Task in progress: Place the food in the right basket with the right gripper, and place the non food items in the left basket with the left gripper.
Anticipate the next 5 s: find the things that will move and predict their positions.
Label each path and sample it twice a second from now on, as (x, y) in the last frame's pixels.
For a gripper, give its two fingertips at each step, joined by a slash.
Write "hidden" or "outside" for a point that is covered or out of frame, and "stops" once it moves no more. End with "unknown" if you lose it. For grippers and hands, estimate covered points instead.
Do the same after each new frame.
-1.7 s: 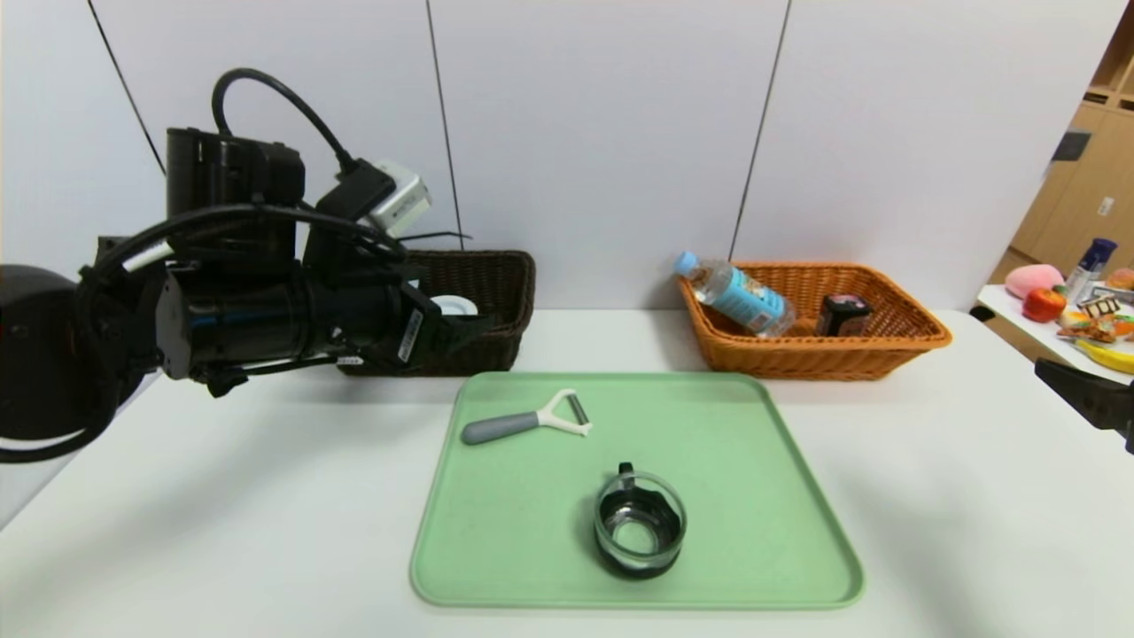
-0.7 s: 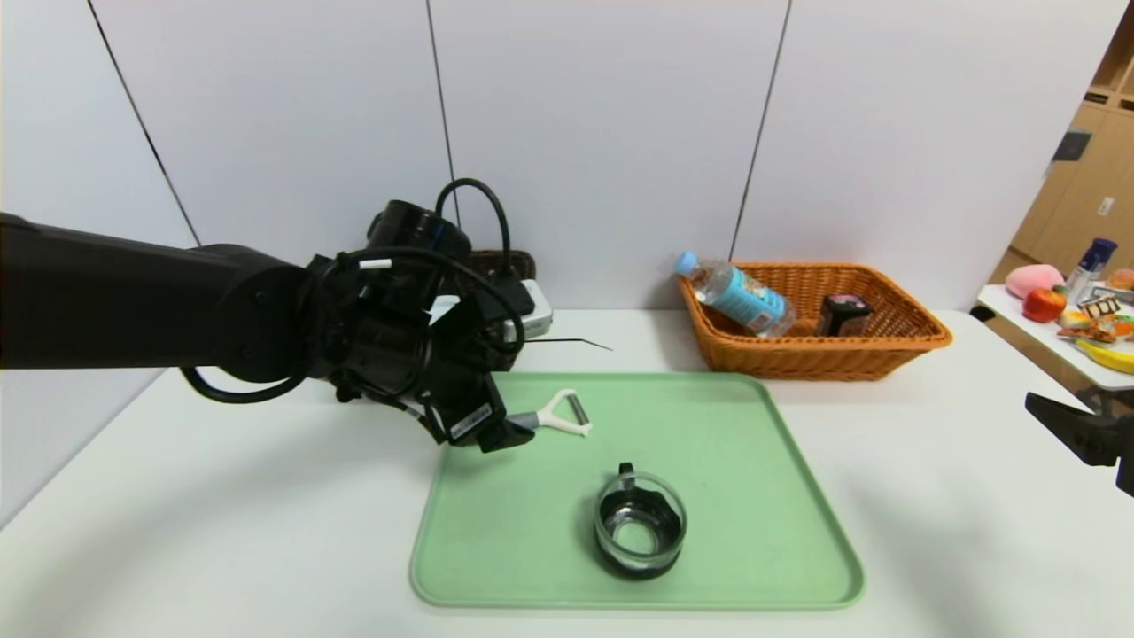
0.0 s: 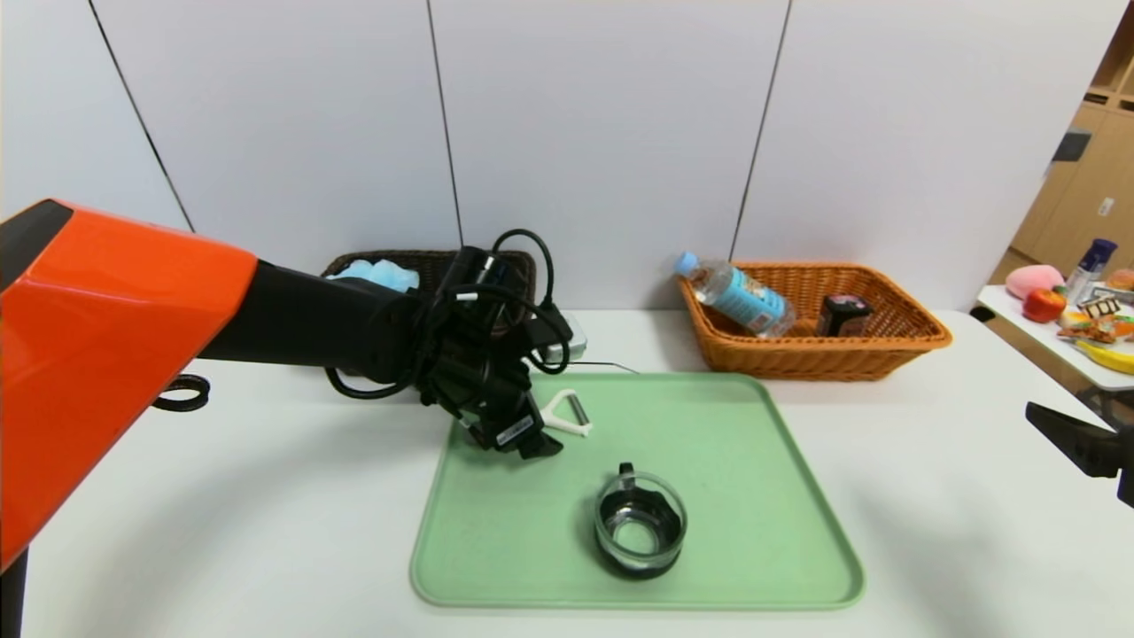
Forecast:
grey and white peeler: (530, 420) (530, 420) (530, 420) (530, 420) (530, 419) (538, 375) (553, 304) (473, 234) (455, 256) (459, 286) (466, 298)
robot's left gripper: (522, 385)/(551, 451) (521, 392)/(550, 455) (519, 388)/(548, 452) (505, 401)/(530, 470) (512, 415)/(523, 442) (515, 424)/(518, 433) (537, 337)/(543, 344) (447, 223)/(455, 225) (448, 280)/(455, 281) (435, 288)/(462, 295) (435, 240)/(482, 249)

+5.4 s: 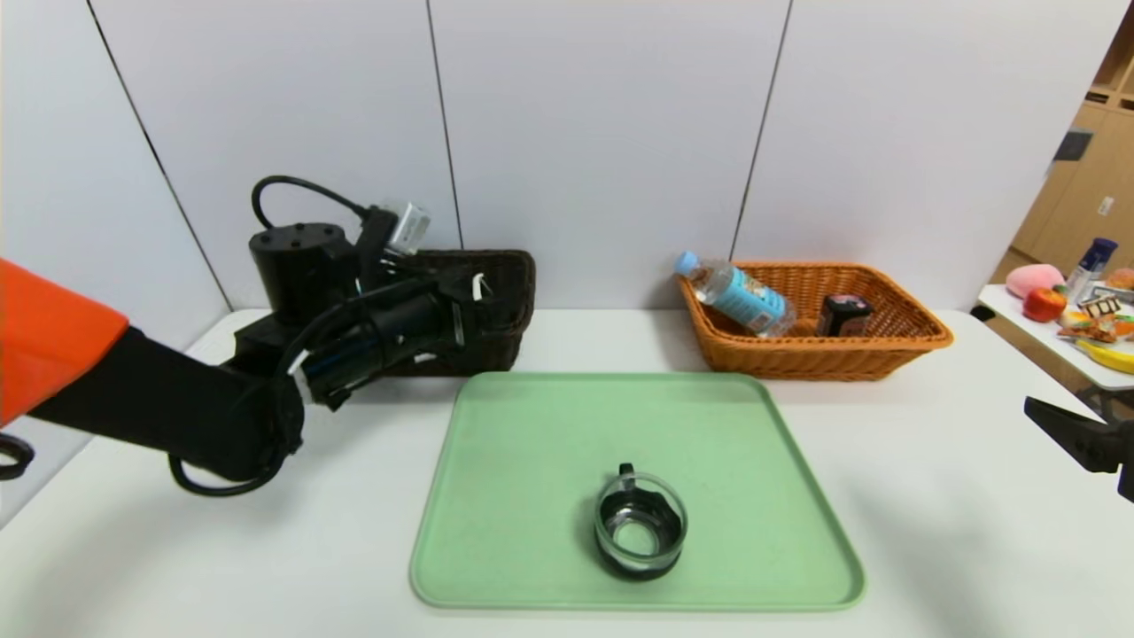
robot's left gripper: (468, 273)/(521, 289) (487, 408)/(516, 485) (513, 484)/(529, 601) (542, 491)/(566, 595) (581, 484)/(611, 587) (603, 486)/(636, 593) (609, 481)/(643, 584) (616, 481)/(651, 584) (621, 485)/(656, 586) (625, 480)/(661, 579) (627, 484)/(659, 571)

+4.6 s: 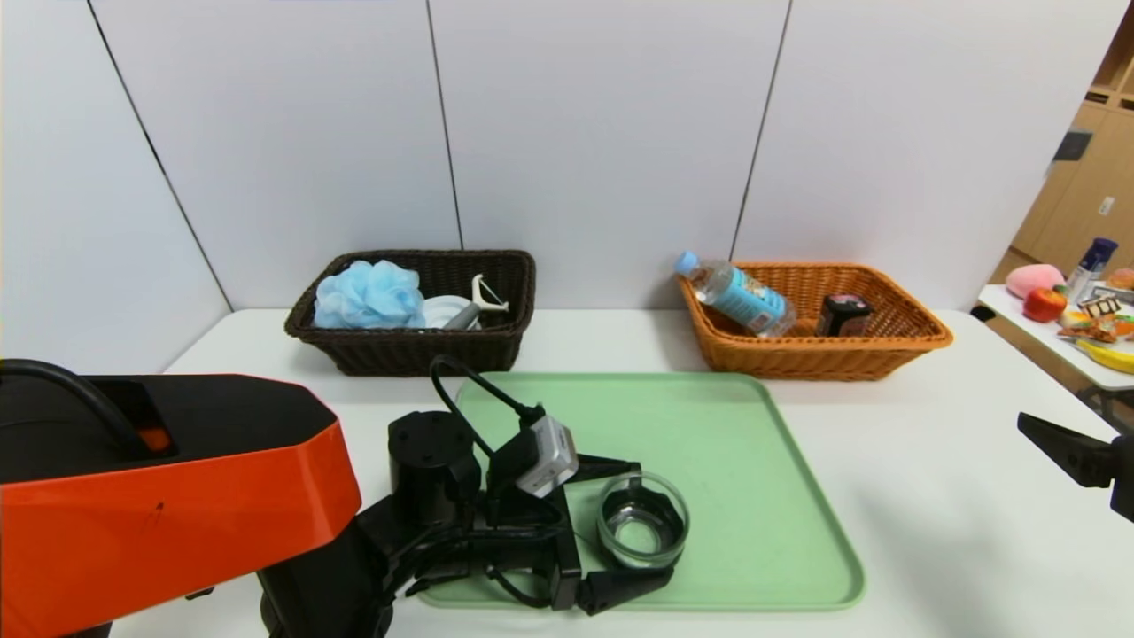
glass cup with black handle: (641, 521) (640, 514) (641, 516) (600, 419) (489, 271) (440, 265) (438, 285) (444, 295) stops
robot's left gripper: (626, 479)/(662, 578) (629, 489)/(657, 564) (632, 496)/(658, 567) (594, 410)/(626, 465) (484, 269)/(516, 294) (423, 239)/(459, 255) (420, 277)/(455, 292) (431, 287)/(465, 303) (429, 291)/(467, 308) (423, 277)/(469, 296) (365, 231)/(429, 246)

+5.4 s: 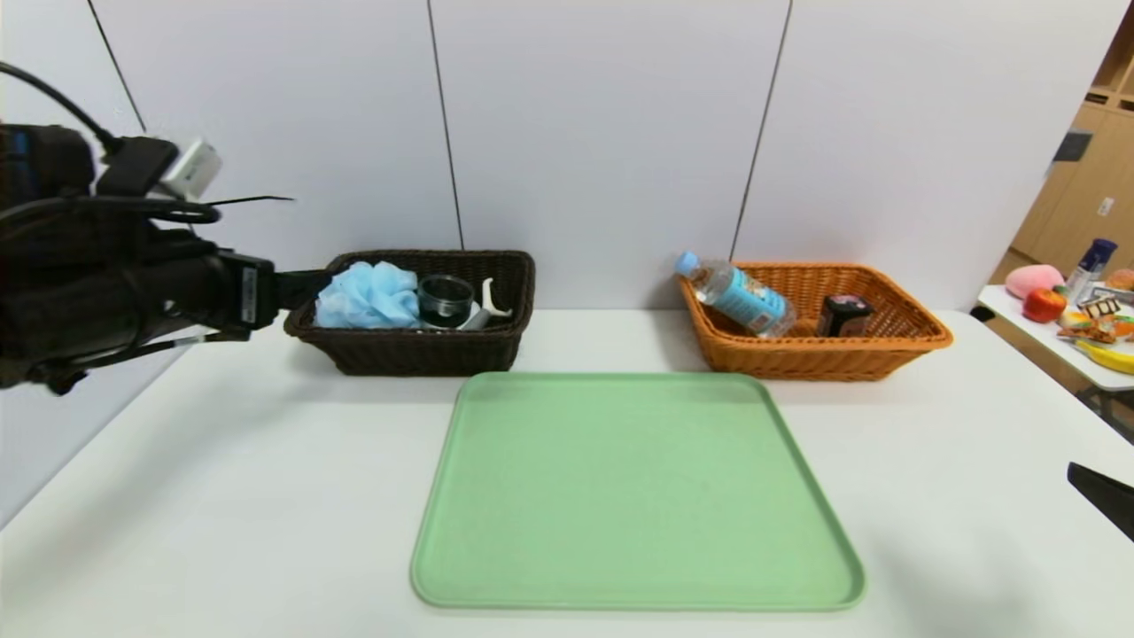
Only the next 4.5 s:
robot's left gripper: (239, 260)/(330, 278) (69, 366)/(195, 386) outside/(116, 501) outside/(87, 622) outside outside outside outside outside outside
robot's right gripper: (1099, 473)/outside outside outside outside outside outside outside outside stops

